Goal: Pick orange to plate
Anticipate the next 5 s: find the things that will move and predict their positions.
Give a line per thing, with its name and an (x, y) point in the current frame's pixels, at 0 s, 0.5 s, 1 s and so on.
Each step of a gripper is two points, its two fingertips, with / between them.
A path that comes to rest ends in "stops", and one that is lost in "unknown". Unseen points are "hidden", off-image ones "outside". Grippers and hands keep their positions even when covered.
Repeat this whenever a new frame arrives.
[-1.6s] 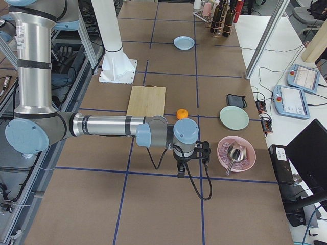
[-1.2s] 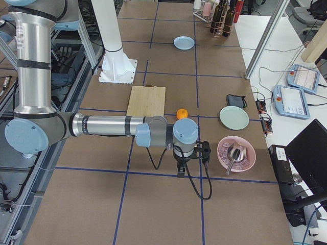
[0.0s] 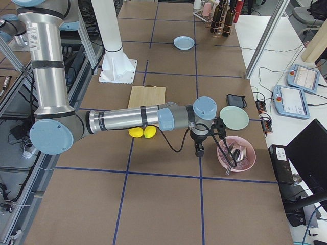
light blue plate: (184, 43) (184, 43) (184, 43) (184, 43) (184, 43) (184, 43) (184, 42) (188, 39) (191, 46) (194, 57) (186, 69)
robot's left gripper: outside/(188, 2) (193, 9)/(191, 12) (186, 26)/(187, 29) (183, 31)/(183, 35) (182, 33)/(182, 37) (182, 36)/(182, 39) (182, 38)/(182, 39) (184, 35)/(184, 35) (196, 32)/(196, 32) (190, 50)/(190, 50) (183, 63)/(183, 64)
robot's right gripper: (195, 137)/(198, 153) (194, 135)/(197, 152) (195, 135)/(198, 151) (196, 133)/(199, 150) (197, 132)/(199, 149) (196, 132)/(199, 149) (196, 133)/(199, 149) (198, 131)/(200, 147) (198, 124)/(200, 140) (196, 111)/(196, 125) (192, 104)/(192, 116)

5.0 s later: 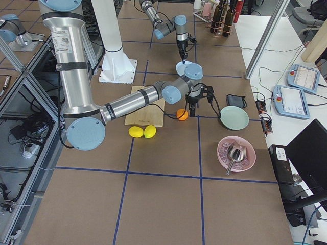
orange fruit: (182, 114) (182, 114) (182, 114) (182, 114) (182, 114) (182, 114) (182, 111) (184, 97) (185, 83) (185, 76) (185, 74)
robot's left gripper: (183, 63)/(184, 63) (181, 65)/(183, 66) (187, 55)/(190, 59) (188, 52)/(192, 55) (188, 52)/(192, 55) (188, 51)/(192, 54) (188, 49)/(191, 52) (191, 39)/(190, 43) (193, 29)/(191, 35) (190, 24)/(188, 30) (194, 11)/(192, 18)
robot's right gripper: (192, 104)/(192, 117) (190, 100)/(190, 112) (185, 102)/(186, 113) (181, 107)/(182, 118) (180, 109)/(182, 119) (182, 110)/(184, 119) (182, 109)/(183, 116) (184, 94)/(186, 103) (186, 78)/(187, 86) (188, 71)/(189, 78) (187, 70)/(188, 76)

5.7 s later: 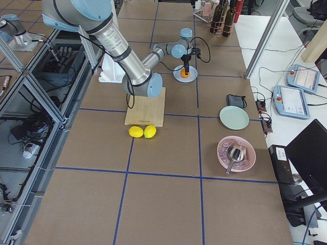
robot's left gripper: (196, 1)/(193, 8) outside/(192, 2) outside outside outside outside outside outside outside stops
robot's right gripper: (185, 67)/(186, 75) (188, 63)/(189, 71) (191, 71)/(194, 80) (198, 87)/(202, 98) (201, 110)/(207, 123) (196, 140)/(201, 157) (187, 153)/(190, 171) (185, 158)/(186, 177) stops

